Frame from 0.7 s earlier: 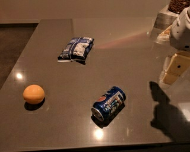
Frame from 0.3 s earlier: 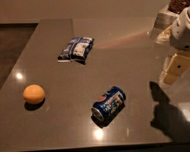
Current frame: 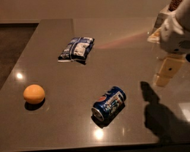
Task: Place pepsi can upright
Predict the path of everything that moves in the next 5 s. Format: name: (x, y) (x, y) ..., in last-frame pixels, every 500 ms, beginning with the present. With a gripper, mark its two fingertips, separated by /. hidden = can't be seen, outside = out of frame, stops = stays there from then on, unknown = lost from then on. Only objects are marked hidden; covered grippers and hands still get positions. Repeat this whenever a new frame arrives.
blue pepsi can: (109, 104) (109, 104) (109, 104) (109, 104) (109, 104) (109, 104) (107, 102) (106, 97) (106, 84) (107, 74) (111, 69)
robot gripper: (148, 40)/(156, 88) (129, 52)/(148, 99) (110, 65)/(139, 109) (99, 79)/(134, 118) (92, 86)/(130, 123) (89, 92)/(126, 124) (91, 96)/(117, 119) (93, 93)/(110, 111) (95, 80)/(107, 98) (97, 68)/(105, 87) (102, 62)/(104, 79)

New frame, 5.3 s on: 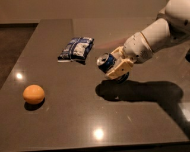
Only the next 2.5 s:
blue pepsi can: (113, 68) (118, 68) (122, 69) (126, 69) (129, 71) (130, 72)
robot gripper: (107, 61)/(105, 77) (112, 60)/(110, 75) (118, 59)/(114, 74) (122, 60)/(117, 73) (126, 61)/(120, 74) (128, 61)/(121, 74)

